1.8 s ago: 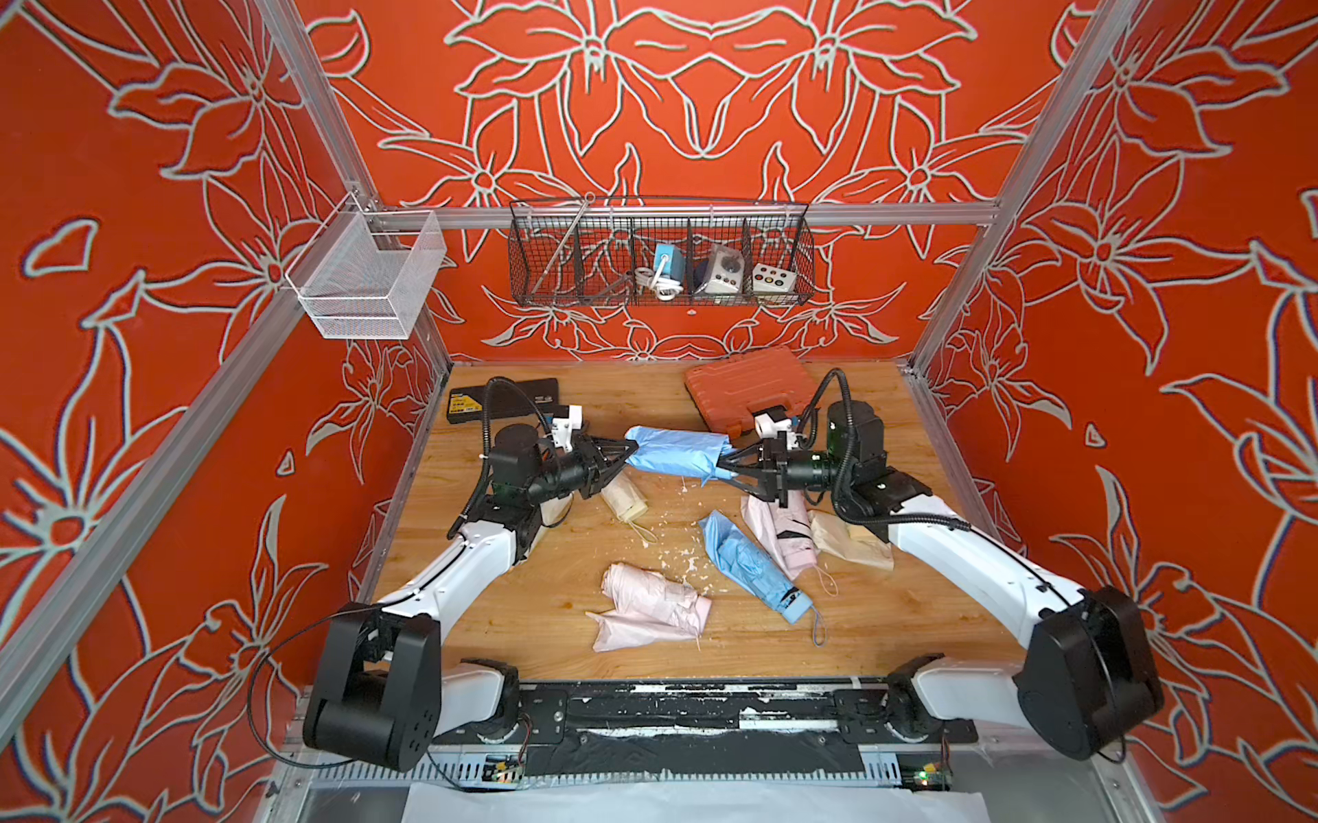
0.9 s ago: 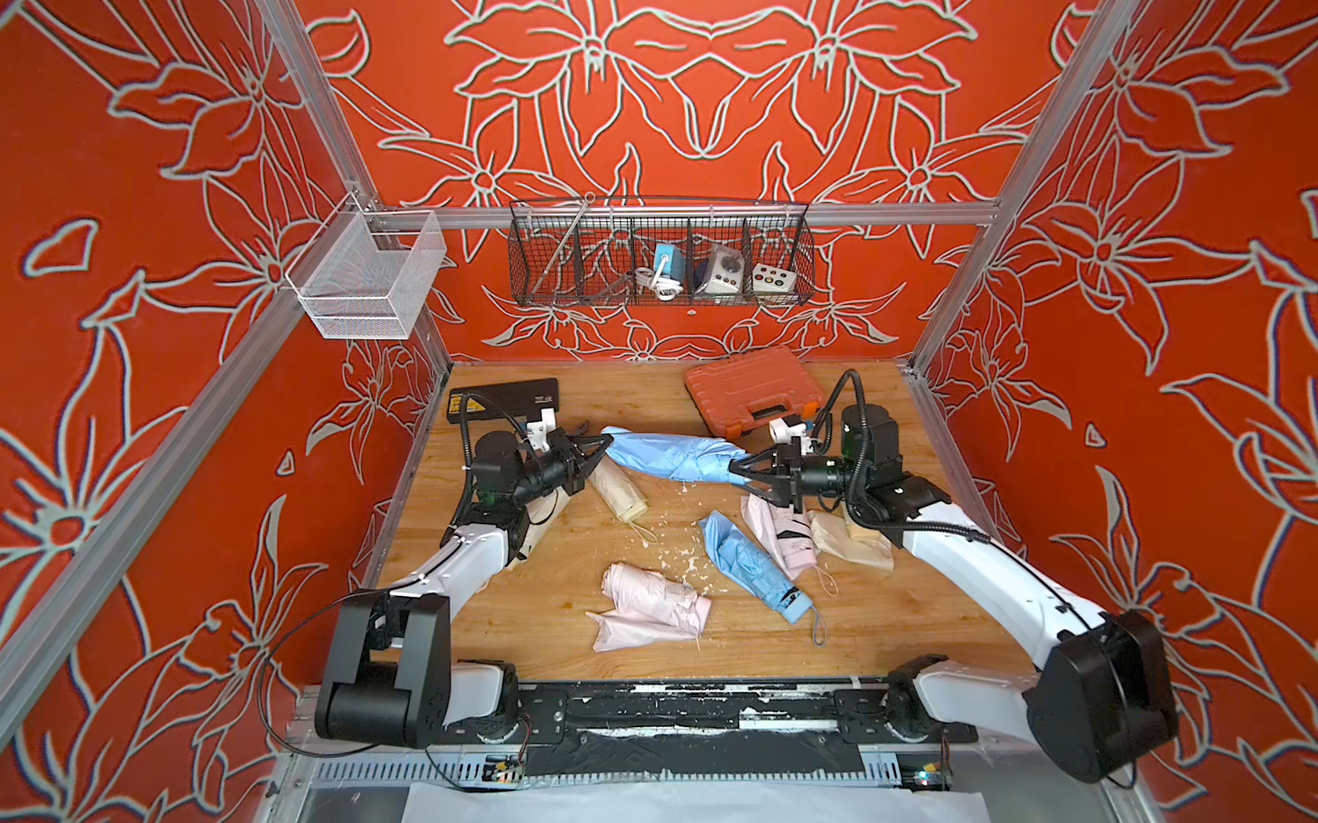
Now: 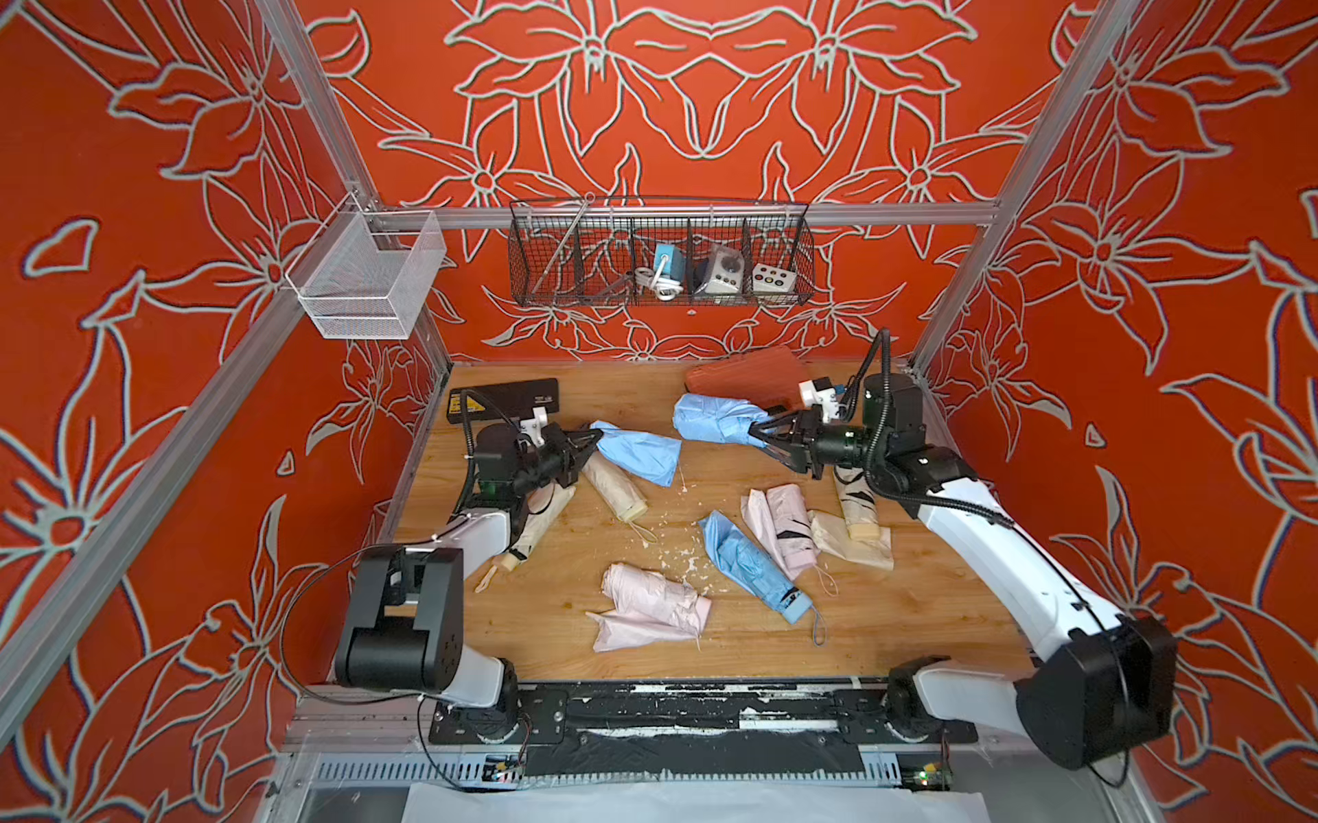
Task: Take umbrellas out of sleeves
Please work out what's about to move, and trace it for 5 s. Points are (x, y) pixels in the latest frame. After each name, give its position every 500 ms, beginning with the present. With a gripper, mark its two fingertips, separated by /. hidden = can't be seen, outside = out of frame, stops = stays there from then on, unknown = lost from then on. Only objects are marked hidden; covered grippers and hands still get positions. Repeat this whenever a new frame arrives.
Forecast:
light blue sleeve: (638, 453) (675, 461) (678, 465) (675, 471) stops
light blue folded umbrella: (721, 420) (711, 411) (698, 422) (694, 440) (692, 457) stops
robot's left gripper: (602, 434)/(602, 433) (641, 439)/(641, 438) (646, 442)/(646, 441) (639, 454)/(644, 434) (631, 458)/(641, 430) (622, 456)/(636, 431) (590, 514)/(617, 494) (588, 557)/(627, 546) (559, 558)/(602, 544) stops
robot's right gripper: (751, 431)/(754, 441) (734, 420)/(736, 431) (720, 427)/(723, 438) (713, 446)/(715, 456) (711, 459)/(718, 478) (717, 457)/(734, 478) (711, 458)/(740, 465) (645, 498)/(686, 483) (599, 510)/(635, 481) (597, 511)/(630, 481) (601, 500)/(628, 477)

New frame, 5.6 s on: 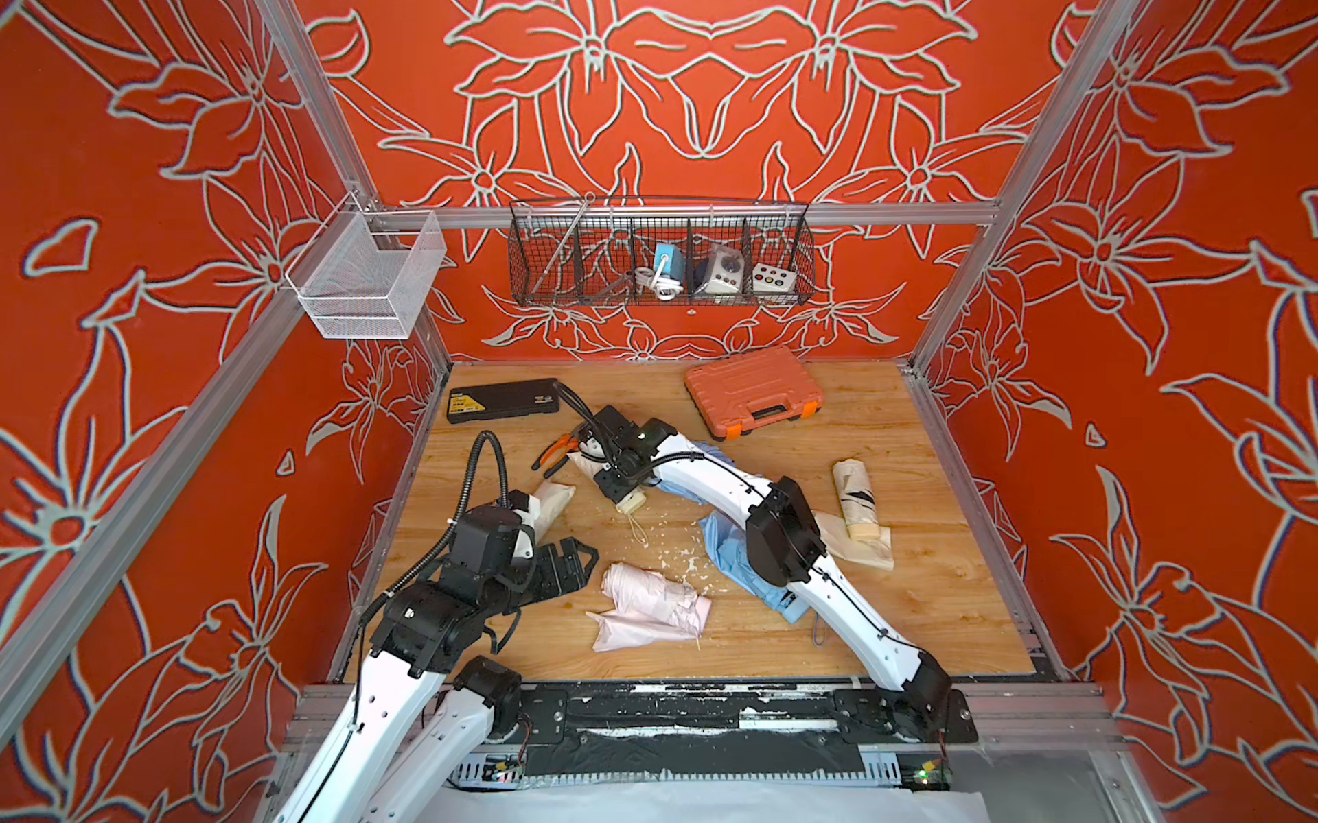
beige sleeve: (610, 479) (622, 460) (678, 436) (747, 481) (741, 506) (725, 513) (709, 516) (703, 520) (698, 505) (692, 486) (688, 471)
beige folded umbrella: (612, 481) (624, 465) (682, 442) (752, 487) (747, 510) (731, 518) (716, 520) (709, 524) (706, 509) (703, 489) (700, 473)
robot's left gripper: (553, 569)/(597, 555) (566, 561)/(609, 547) (628, 518)/(656, 505) (674, 516)/(690, 498) (665, 491)/(677, 471) (673, 498)/(685, 476) (681, 506)/(690, 487) (685, 505)/(688, 499) (678, 489)/(681, 481) (671, 457)/(672, 448) (670, 465)/(671, 455)
robot's right gripper: (607, 491)/(622, 478) (607, 475)/(622, 464) (681, 452)/(699, 442) (746, 503)/(766, 493) (738, 528)/(755, 515) (723, 536)/(739, 521) (700, 538)/(714, 521) (699, 540)/(711, 520) (736, 476)/(768, 465) (744, 481)/(758, 500) (733, 459)/(742, 477)

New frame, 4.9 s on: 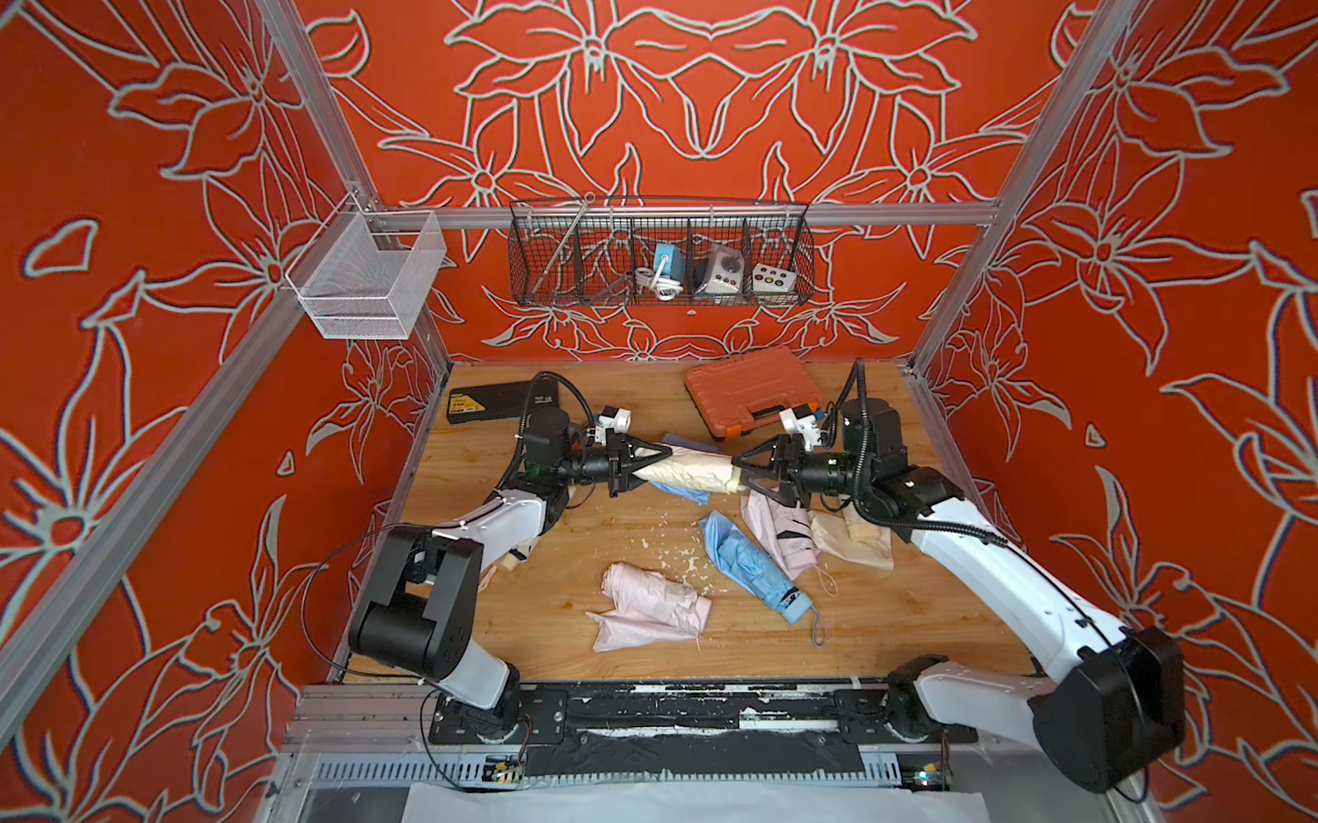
robot's left gripper: (670, 464)/(671, 454) (670, 463)/(671, 454) (671, 465)/(672, 455) (672, 466)/(673, 456) (672, 466)/(673, 456) (673, 467)/(674, 457) (672, 467)/(673, 458) (670, 476)/(674, 457) (653, 480)/(661, 451) (643, 485)/(657, 459) (641, 485)/(653, 463)

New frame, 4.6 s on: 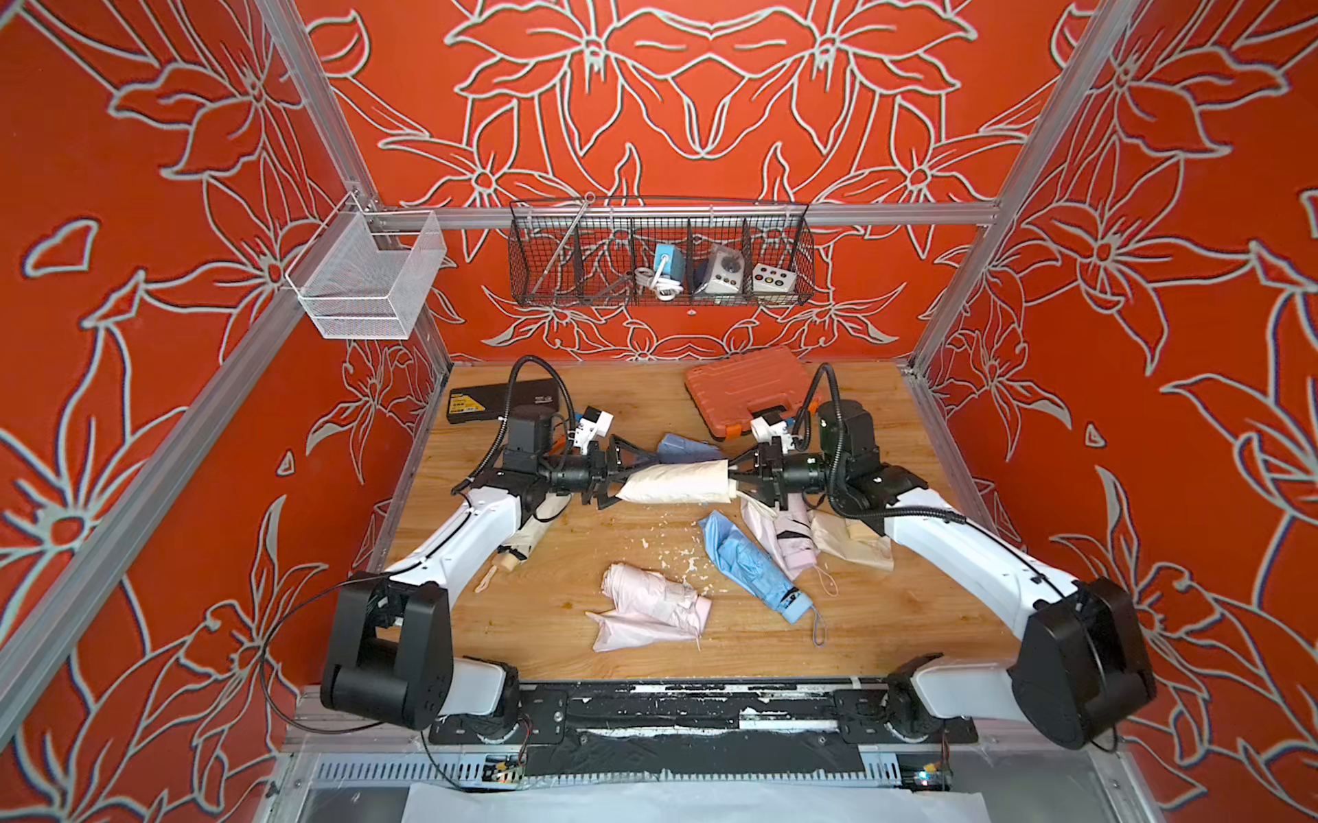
beige sleeve: (675, 484) (683, 484) (690, 484) (691, 485) (694, 489) (691, 494) (665, 507) (635, 522) (647, 519) (650, 524) (646, 531)
beige folded umbrella: (692, 481) (698, 481) (704, 481) (706, 483) (708, 487) (707, 492) (729, 487) (755, 473) (726, 459) (676, 481) (660, 498)
robot's left gripper: (641, 486)/(656, 461) (642, 485)/(653, 464) (642, 499)/(649, 482) (643, 496)/(648, 484) (649, 502)/(652, 493) (650, 498)/(650, 498) (621, 492)/(622, 491) (609, 502)/(610, 501) (613, 508)/(613, 507) (612, 520)/(612, 519) (603, 530)/(604, 529)
robot's right gripper: (715, 471)/(719, 483) (716, 476)/(721, 488) (727, 469)/(732, 481) (730, 471)/(735, 483) (732, 477)/(736, 488) (734, 480)/(738, 492) (765, 484)/(770, 496) (784, 463)/(790, 474) (753, 448)/(757, 460) (696, 471)/(701, 482) (679, 487)/(685, 498)

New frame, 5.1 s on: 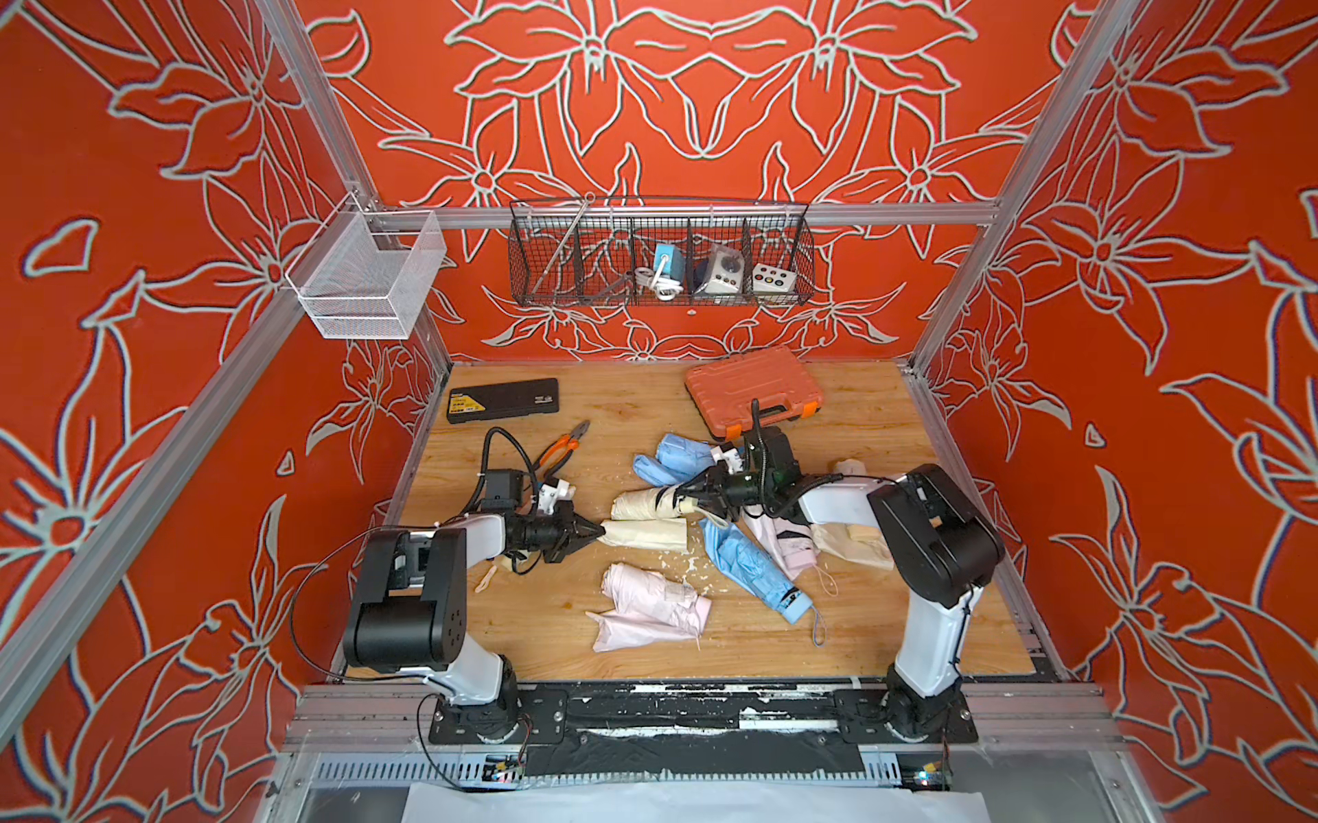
beige sleeved umbrella: (531, 527) (531, 527) (531, 527) (531, 527) (531, 527) (532, 528) (533, 535) (533, 535) (535, 536) (541, 534) (561, 521)
robot's left gripper: (603, 532)/(604, 531) (601, 538)/(601, 537) (597, 538)/(601, 532) (578, 533)/(599, 512) (536, 487)/(576, 476) (520, 494)/(566, 490) (531, 503)/(574, 502) (530, 511)/(577, 508) (531, 509)/(578, 507) (542, 512)/(567, 511) (557, 509)/(572, 505)
robot's right gripper: (676, 492)/(682, 502) (672, 499)/(680, 511) (669, 497)/(688, 516) (669, 477)/(699, 494) (679, 480)/(709, 497) stops

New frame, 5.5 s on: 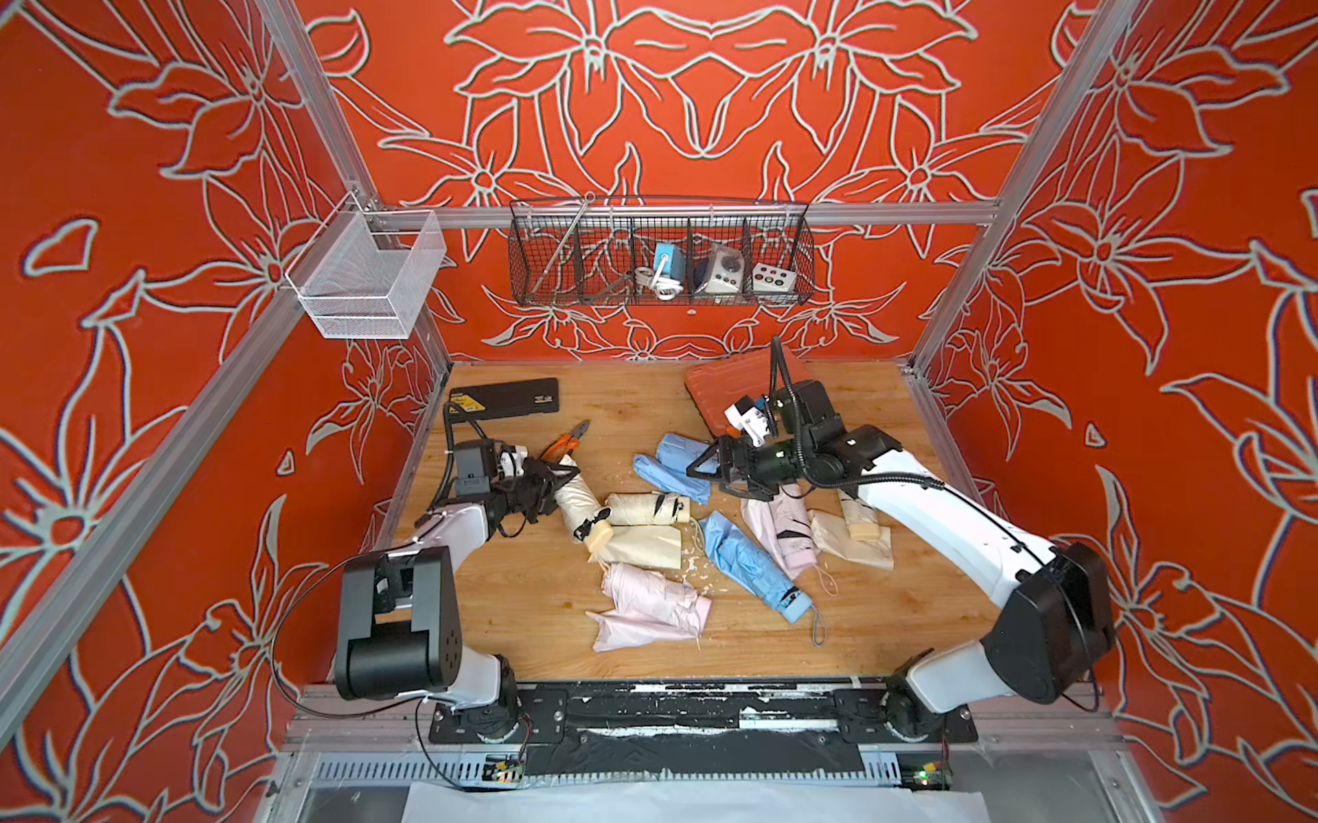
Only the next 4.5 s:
beige sleeved umbrella: (581, 508) (605, 514) (633, 498) (638, 496) (638, 496) (638, 496) (647, 503) (672, 496) (683, 495) (686, 498)
robot's left gripper: (574, 486)/(579, 472) (602, 502)/(601, 486) (628, 483)/(628, 467) (628, 484)/(628, 468) (630, 485)/(630, 469) (628, 483)/(628, 468) (630, 504)/(635, 463) (625, 468)/(642, 444) (633, 478)/(645, 464) (636, 479)/(643, 469)
robot's right gripper: (688, 473)/(718, 488) (658, 510)/(688, 513) (659, 513)/(684, 516) (652, 513)/(673, 517) (645, 519)/(664, 522) (645, 518)/(656, 520) (661, 511)/(672, 514) (712, 500)/(718, 504) (714, 513)/(719, 518) (718, 515)/(723, 520)

